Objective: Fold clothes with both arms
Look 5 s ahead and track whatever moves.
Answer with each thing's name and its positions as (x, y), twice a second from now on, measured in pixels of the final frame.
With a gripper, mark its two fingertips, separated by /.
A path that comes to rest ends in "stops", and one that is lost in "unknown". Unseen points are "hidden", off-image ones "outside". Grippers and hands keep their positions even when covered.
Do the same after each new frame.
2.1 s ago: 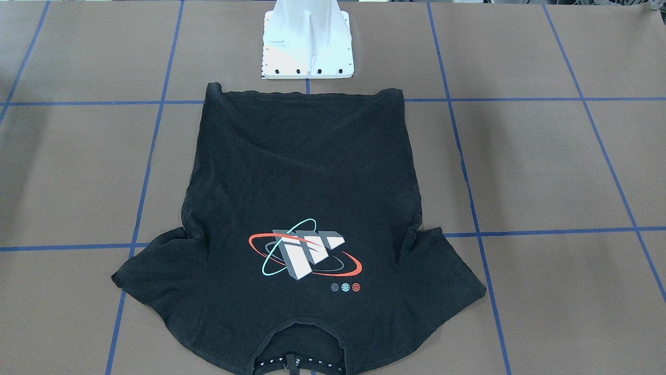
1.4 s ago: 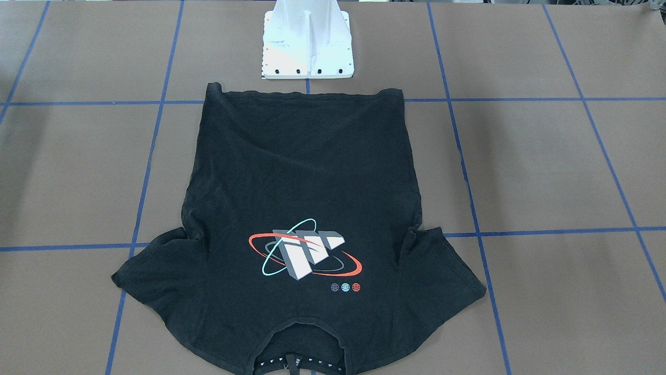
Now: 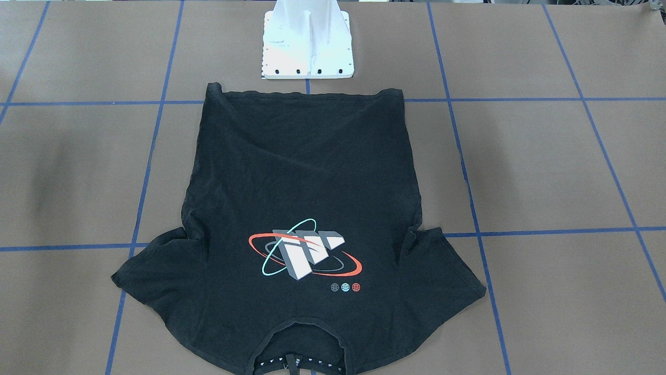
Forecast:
robot's left gripper: outside outside/(665, 228) (647, 253)/(610, 242) (621, 264)/(584, 254) (614, 264)/(578, 254) stops
robot's right gripper: outside (51, 268)/(5, 283) (101, 271)/(58, 285) (130, 274)/(92, 286) (137, 278)/(104, 287) (136, 277)/(106, 286) (136, 275)/(107, 284) (134, 274)/(107, 282) (129, 276)/(111, 281) (123, 276)/(109, 280) (117, 279)/(117, 279)

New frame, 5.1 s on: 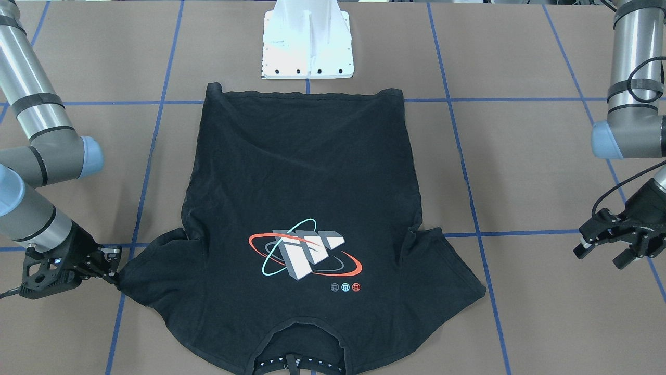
robot's left gripper: (614, 265)/(577, 255) (614, 265)/(577, 255) (614, 265)/(577, 255) (615, 265)/(578, 255) (614, 266)/(577, 256) (569, 280)/(533, 273) (505, 288)/(471, 282) (487, 289)/(458, 284) (487, 289)/(461, 285) (484, 290)/(463, 287) (481, 290)/(466, 288)
robot's right gripper: (117, 279)/(117, 279) (131, 274)/(130, 275) (211, 270)/(211, 270) (266, 283)/(266, 283) (272, 290)/(265, 291) (298, 273)/(260, 278) (297, 261)/(255, 267) (297, 260)/(255, 266) (296, 261)/(255, 266) (295, 261)/(253, 267) (290, 263)/(248, 268)

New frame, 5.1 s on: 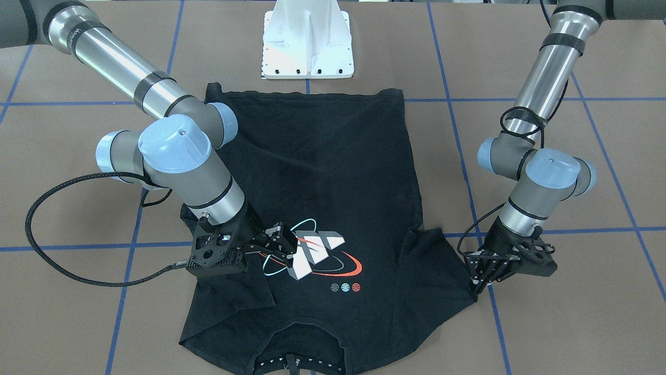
robot's left gripper: (480, 290)/(467, 289) (475, 291)/(475, 291) (463, 289)/(463, 289) (414, 277)/(414, 277) (353, 302)/(353, 302) (339, 300)/(339, 300) (342, 298)/(329, 299) (367, 260)/(335, 256) (410, 196)/(381, 189) (440, 160)/(413, 152) (444, 150)/(417, 140)
robot's right gripper: (290, 264)/(248, 269) (285, 265)/(244, 270) (283, 264)/(242, 269) (278, 261)/(237, 266) (273, 254)/(232, 260) (264, 254)/(223, 260) (262, 254)/(222, 260) (250, 233)/(212, 239) (212, 182)/(180, 185) (213, 137)/(183, 140) (233, 104)/(204, 107)

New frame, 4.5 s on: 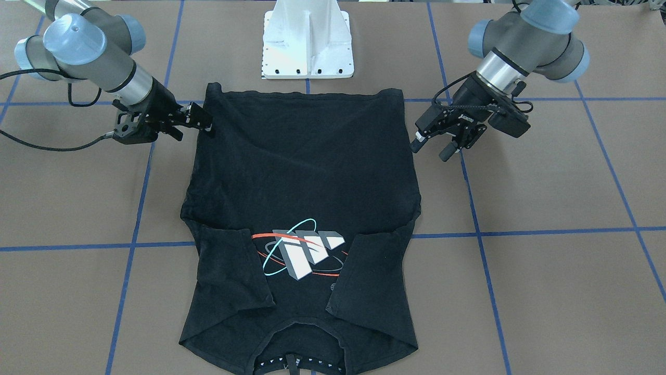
robot's left gripper: (440, 160)/(413, 151) (444, 150)/(417, 140) (442, 149)/(416, 139) (442, 149)/(415, 139) (442, 148)/(415, 137) (442, 148)/(415, 137) (442, 148)/(415, 137) (442, 148)/(415, 137) (442, 149)/(415, 138) (423, 134)/(398, 126) (413, 105)/(389, 100)
robot's right gripper: (213, 137)/(183, 140) (233, 104)/(204, 107) (231, 95)/(203, 98) (231, 93)/(203, 96) (231, 92)/(203, 95) (229, 94)/(205, 96) (228, 94)/(206, 95) (219, 90)/(218, 90) (217, 90)/(216, 90) (219, 82)/(218, 82) (224, 77)/(222, 77)

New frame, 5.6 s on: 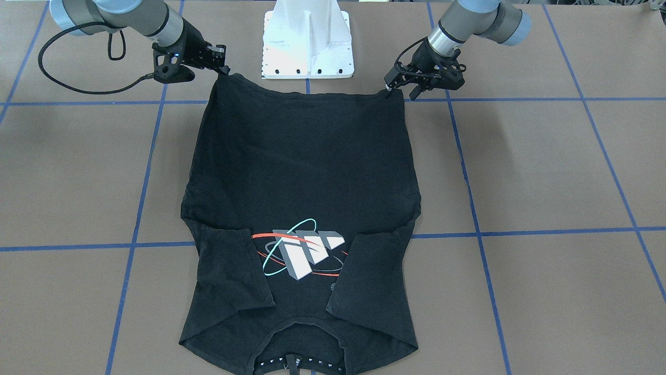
robot's left gripper: (409, 99)/(385, 97) (404, 98)/(380, 96) (398, 97)/(377, 95) stops

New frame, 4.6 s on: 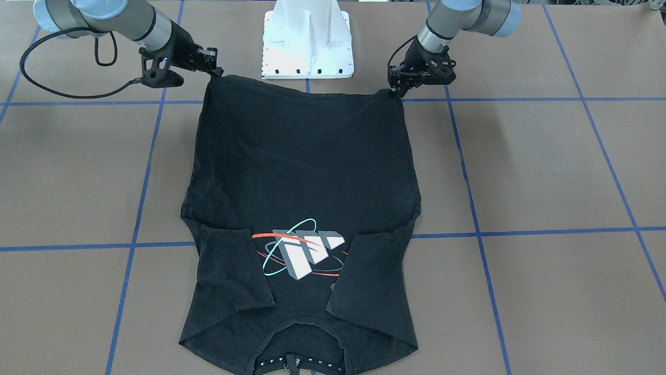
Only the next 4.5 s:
black printed T-shirt: (301, 228) (301, 228) (301, 228) (301, 228) (301, 226) (300, 219) (302, 183) (303, 167) (304, 179) (308, 202)
robot's left gripper: (399, 97)/(390, 97) (399, 96)/(390, 96) (399, 95)/(390, 96) (398, 95)/(392, 96) (392, 92)/(392, 92) (389, 68)/(389, 68) (389, 27)/(389, 27) (391, 15)/(390, 15) (393, 46)/(393, 46) (420, 94)/(420, 94)
robot's right gripper: (219, 74)/(217, 74) (219, 74)/(218, 74) (218, 74)/(217, 75) (217, 75)/(216, 75) (216, 75)/(214, 75) (211, 67)/(210, 67) (198, 42)/(197, 42) (189, 41)/(188, 41) (185, 78)/(184, 78) (180, 129)/(179, 129)

